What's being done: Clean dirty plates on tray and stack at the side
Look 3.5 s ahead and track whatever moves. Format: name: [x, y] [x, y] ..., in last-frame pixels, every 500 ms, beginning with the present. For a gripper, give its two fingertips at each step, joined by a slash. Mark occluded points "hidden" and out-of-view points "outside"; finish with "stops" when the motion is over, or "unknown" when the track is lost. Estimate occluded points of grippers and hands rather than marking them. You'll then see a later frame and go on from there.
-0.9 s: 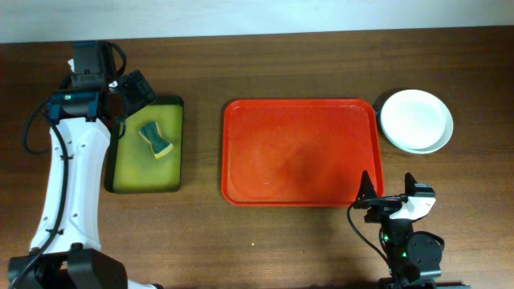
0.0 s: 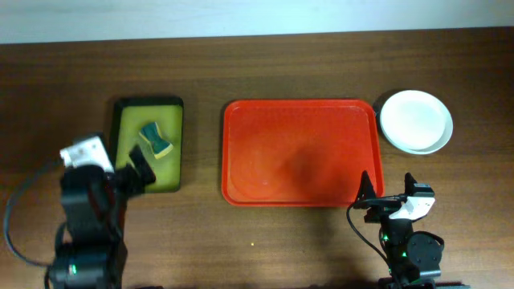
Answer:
robot's left gripper: [90, 163]/[136, 146] [115, 192]/[156, 181] [131, 183]/[175, 183] [121, 186]/[165, 180] stops

